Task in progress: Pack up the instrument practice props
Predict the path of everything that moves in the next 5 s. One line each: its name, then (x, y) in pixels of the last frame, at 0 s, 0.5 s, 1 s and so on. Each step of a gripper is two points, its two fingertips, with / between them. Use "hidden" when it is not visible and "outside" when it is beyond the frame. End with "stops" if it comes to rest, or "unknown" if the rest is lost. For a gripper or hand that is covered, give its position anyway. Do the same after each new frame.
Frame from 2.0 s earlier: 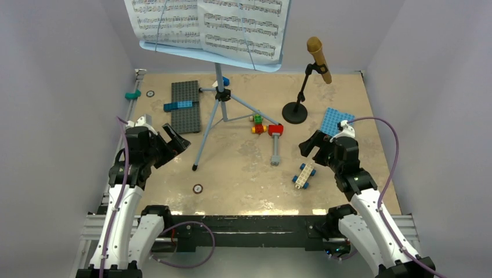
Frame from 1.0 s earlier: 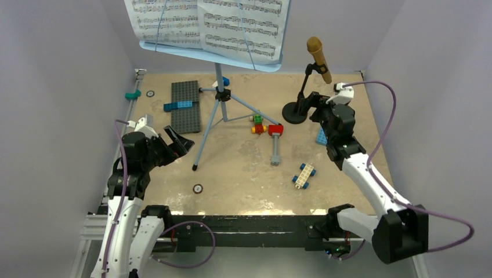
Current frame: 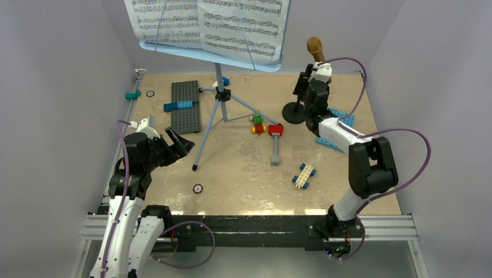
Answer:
gold microphone: (319, 59) (323, 60) (329, 64) (329, 97) (298, 115) (266, 132) (260, 134) stops
black microphone stand: (299, 100) (300, 100) (306, 107) (296, 137) (280, 156) (264, 175) (256, 174) stops
robot's left gripper: (178, 152)/(193, 144) (178, 152)/(194, 144) (177, 151)/(193, 144) (177, 149)/(192, 142) (186, 148)/(200, 145) (197, 155)/(211, 155) (200, 155)/(212, 159) (200, 151)/(212, 158) (218, 150)/(230, 162) (240, 144)/(254, 162) (252, 142)/(266, 158)
robot's right gripper: (300, 81)/(313, 83) (305, 80)/(307, 81) (310, 85)/(312, 86) (303, 114)/(306, 113) (277, 156)/(279, 154) (257, 159)/(259, 157) (247, 158)/(251, 154) (246, 169)/(263, 154) (262, 182)/(277, 167) (268, 183)/(284, 172) (269, 181)/(285, 171)

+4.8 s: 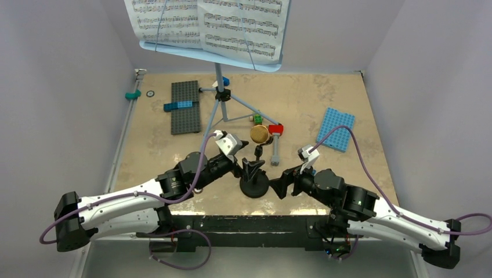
gold microphone: (261, 135) (261, 135) (257, 135) (252, 135) (250, 134) (249, 134) (247, 131) (246, 129) (246, 130) (246, 132) (246, 134)
black microphone stand: (256, 174) (256, 174) (254, 172) (252, 171) (251, 170) (250, 169) (248, 165) stops
robot's left gripper: (249, 143)/(264, 160) (260, 139)/(269, 149) (260, 142)/(265, 147) (255, 143)/(260, 147) (253, 142)/(258, 146) (253, 142)/(258, 146) (251, 140)/(256, 143) (249, 137)/(254, 140) (250, 138)/(255, 142) stops
robot's right gripper: (268, 181)/(285, 171) (269, 182)/(285, 172) (265, 182)/(282, 172) (255, 179)/(267, 171) (254, 176)/(262, 170) (254, 170)/(255, 170) (254, 164)/(255, 163) (253, 165)/(259, 157) (257, 178)/(273, 167) (254, 170)/(262, 171) (251, 166)/(255, 169)

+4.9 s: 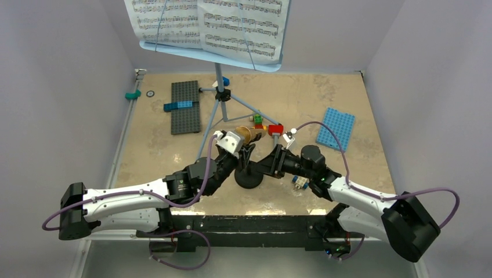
robot's right gripper: (251, 166)/(255, 169) (249, 164)/(251, 167) (252, 167)/(253, 167) (254, 170)/(255, 169) (254, 171)/(255, 170) (253, 182)/(267, 171) (254, 180)/(262, 175) (255, 175)/(255, 175) (255, 171)/(256, 171) (253, 181)/(266, 168) (255, 179)/(263, 178)

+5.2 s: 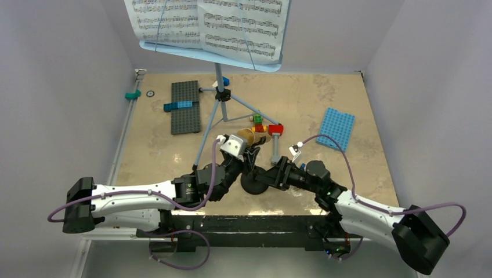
gold microphone: (246, 138) (244, 140) (247, 142) (255, 148) (262, 154) (266, 157) stops
black microphone stand: (254, 170) (254, 170) (254, 170) (259, 174) (260, 179) (261, 181) stops
robot's left gripper: (254, 146)/(260, 149) (253, 147)/(258, 150) (252, 148)/(257, 151) (256, 155)/(261, 158) (262, 160)/(267, 163) (265, 164)/(270, 167) (261, 167)/(270, 172) (245, 166)/(263, 176) (233, 174)/(250, 187) (255, 170)/(268, 185) (261, 170)/(269, 178)
robot's right gripper: (256, 177)/(261, 181) (254, 171)/(255, 175) (253, 174)/(254, 176) (258, 177)/(261, 175) (265, 173)/(274, 167) (277, 176)/(288, 170) (280, 178)/(291, 172) (280, 178)/(291, 172) (280, 177)/(290, 171) (282, 171)/(293, 164) (283, 169)/(294, 162)

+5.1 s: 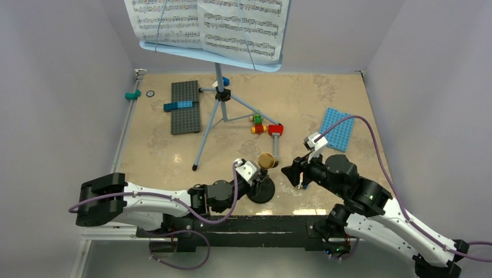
gold microphone: (267, 160) (267, 159) (266, 159) (265, 160) (269, 158) (288, 149) (296, 153) (299, 162) (298, 172) (294, 178) (286, 181)
robot's left gripper: (263, 169)/(269, 175) (263, 168)/(268, 172) (261, 169)/(266, 173) (262, 170)/(266, 174) (263, 170)/(267, 174) (262, 170)/(267, 174) (261, 170)/(268, 176) (250, 160)/(269, 175) (236, 182)/(249, 196) (256, 182)/(267, 197) (244, 176)/(257, 192)
robot's right gripper: (282, 168)/(293, 161) (274, 171)/(284, 161) (263, 164)/(277, 151) (261, 160)/(274, 148) (265, 158)/(272, 151) (283, 144)/(291, 139) (291, 148)/(300, 144) (293, 161)/(301, 158) (293, 171)/(301, 168) (289, 175)/(297, 172) (282, 179)/(289, 175)

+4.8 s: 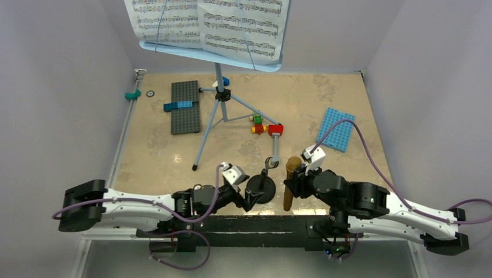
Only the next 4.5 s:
gold microphone: (291, 182) (277, 177) (248, 177) (244, 177) (242, 176) (215, 167) (169, 152) (163, 140) (156, 140) (155, 146)
robot's left gripper: (250, 177)/(263, 192) (239, 178)/(247, 198) (253, 183)/(257, 208) (247, 175)/(252, 199) (257, 186)/(258, 197) (222, 168)/(228, 172) (173, 165)/(181, 164) (176, 139)/(184, 137) (162, 145)/(168, 139) (162, 149)/(167, 143)
robot's right gripper: (285, 180)/(292, 176) (271, 176)/(276, 170) (240, 175)/(244, 168) (238, 175)/(240, 168) (233, 175)/(235, 168) (251, 180)/(259, 164) (249, 185)/(259, 168) (260, 182)/(269, 162) (282, 179)/(292, 159) (290, 177)/(301, 157)

